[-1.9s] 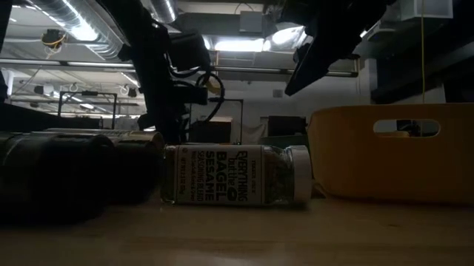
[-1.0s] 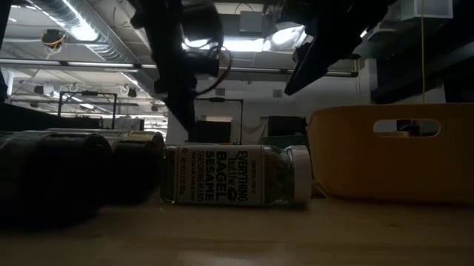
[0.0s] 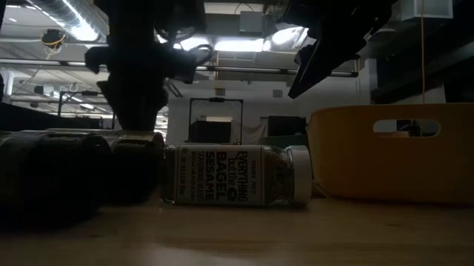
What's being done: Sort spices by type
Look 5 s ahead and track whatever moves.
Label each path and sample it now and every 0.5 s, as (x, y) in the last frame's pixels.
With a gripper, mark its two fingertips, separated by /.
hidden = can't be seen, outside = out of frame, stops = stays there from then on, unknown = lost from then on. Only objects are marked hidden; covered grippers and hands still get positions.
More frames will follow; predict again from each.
spice jar with yellow cap: hidden hidden hidden (184, 124) (185, 128) (186, 135) (187, 141) (187, 144) stops
robot's left gripper: (148, 147)/(137, 145) (143, 168)/(131, 170) (145, 165)/(138, 166) (176, 134)/(171, 132) (197, 128)/(195, 129) (197, 135)/(195, 136) (192, 147)/(187, 150) (196, 145)/(190, 149) (201, 132)/(195, 135) (198, 130)/(195, 135) (197, 130)/(195, 135)

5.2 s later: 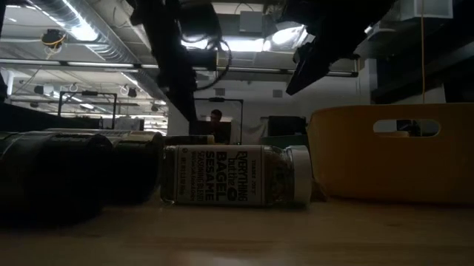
reddish spice jar with dark cap: hidden hidden hidden hidden hidden hidden hidden (197, 122) (187, 97) (194, 104) (186, 117)
yellow plastic bin with handle slot: (404, 153) (404, 153) (399, 149) (394, 146) (395, 141) (403, 136) (407, 143) (413, 154) stops
spice jar with purple and blue label: (96, 167) (96, 167) (96, 167) (96, 167) (96, 167) (96, 167) (94, 167) (89, 168) stops
robot's left gripper: (195, 119)/(195, 123) (189, 63)/(191, 56) (165, 65)/(162, 54) (166, 79)/(165, 69) (166, 78)/(165, 68) (167, 78)/(166, 68) (167, 78)/(166, 67) (167, 72)/(166, 60) (158, 34)/(155, 16) (158, 31)/(154, 15) (160, 36)/(158, 23)
robot's right gripper: (300, 80)/(290, 94) (275, 77)/(268, 97) (251, 115)/(250, 131) (242, 158)/(247, 160) (241, 165)/(247, 165) (251, 175)/(254, 174) (245, 168)/(248, 169) (222, 129)/(225, 135) (196, 90)/(201, 94) (206, 113)/(210, 113) (192, 121)/(197, 120)

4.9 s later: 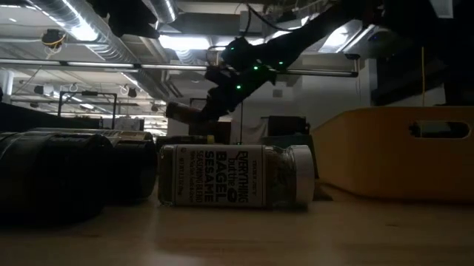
reddish spice jar with dark cap: (186, 115) (184, 128) (185, 135) (186, 137) hidden hidden hidden hidden hidden hidden hidden
robot's left gripper: (160, 36)/(157, 22) (160, 36)/(158, 23) (160, 36)/(158, 23) (160, 36)/(158, 23) (160, 36)/(158, 23) (160, 36)/(158, 23) (161, 40)/(159, 27) (165, 63)/(165, 50) (152, 85)/(147, 70) (185, 78)/(183, 56) (247, 81)/(240, 55)
robot's right gripper: (196, 120)/(201, 120) (194, 138)/(198, 137) (197, 141)/(201, 140) (197, 143)/(201, 141) (198, 143)/(203, 141) (198, 143)/(205, 141) (204, 132)/(211, 129) (226, 93)/(231, 95) (247, 58)/(249, 66) (271, 7)/(268, 20) outside

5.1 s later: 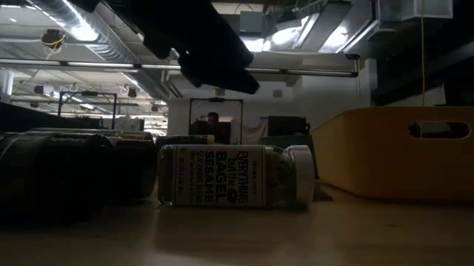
Everything but the Bagel seasoning jar: (236, 176) (236, 176) (236, 176) (236, 176) (250, 162) (259, 107) (264, 63) (273, 40) (280, 27) stops
robot's left gripper: (255, 87)/(249, 63) (248, 134)/(243, 121) (229, 151)/(218, 143) (215, 181)/(201, 183) (220, 175)/(212, 174) (231, 130)/(228, 120) (242, 62)/(244, 43) (251, 50)/(255, 29) (263, 35)/(267, 13) (262, 37)/(266, 16) (262, 41)/(267, 20)
robot's right gripper: outside/(291, 4) (311, 31)/(305, 38) (326, 44)/(321, 51) (320, 72)/(316, 81) (319, 79)/(309, 98) (330, 57)/(304, 81) (316, 33)/(294, 60) (303, 9)/(283, 42) (298, 12)/(281, 43) (293, 20)/(282, 41) (294, 21)/(282, 42)

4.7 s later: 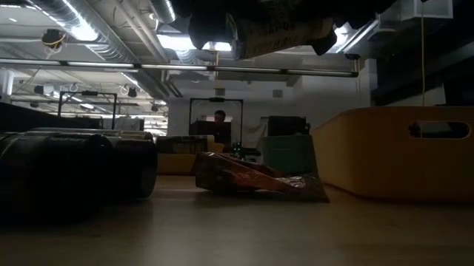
Everything but the Bagel seasoning jar: (281, 28) (281, 29) (284, 56) (290, 77) (307, 95) hidden hidden hidden hidden hidden hidden
robot's left gripper: (261, 37)/(266, 15) (263, 44)/(268, 24) (264, 50)/(272, 27) (232, 59)/(238, 42) (223, 71)/(229, 59) (223, 71)/(230, 59) (223, 71)/(230, 59) (223, 71)/(230, 59) (223, 68)/(226, 52) (201, 83)/(199, 67) (136, 95)/(126, 74)
robot's right gripper: (293, 19)/(282, 41) (295, 22)/(283, 43) (290, 29)/(281, 48) (291, 78)/(289, 85) (307, 94)/(310, 96) (326, 134)/(331, 134) (327, 150)/(332, 150) (325, 151)/(332, 151) (325, 144)/(331, 144) (311, 117)/(316, 120) (299, 106)/(300, 111)

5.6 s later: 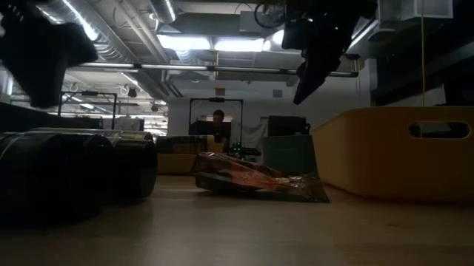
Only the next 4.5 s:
dark spice jar with black cap: (39, 177) (39, 177) (39, 177) (51, 150) (71, 120) (124, 90) (175, 82) (195, 108) (198, 118) (196, 132)
robot's left gripper: (47, 105)/outside (39, 143)/outside (26, 194)/outside (19, 192)/outside (76, 125)/(46, 119) (127, 105)/(109, 98) (190, 93)/(183, 93) (196, 113)/(194, 115) (194, 121)/(193, 122) (192, 143)/(191, 144)
robot's right gripper: (299, 97)/(296, 104) (301, 90)/(295, 98) (305, 79)/(295, 90) (312, 71)/(297, 83) (310, 74)/(296, 85) (310, 74)/(296, 85) (311, 52)/(301, 58) (316, 41)/(307, 47) (313, 51)/(306, 55) (314, 50)/(306, 55)

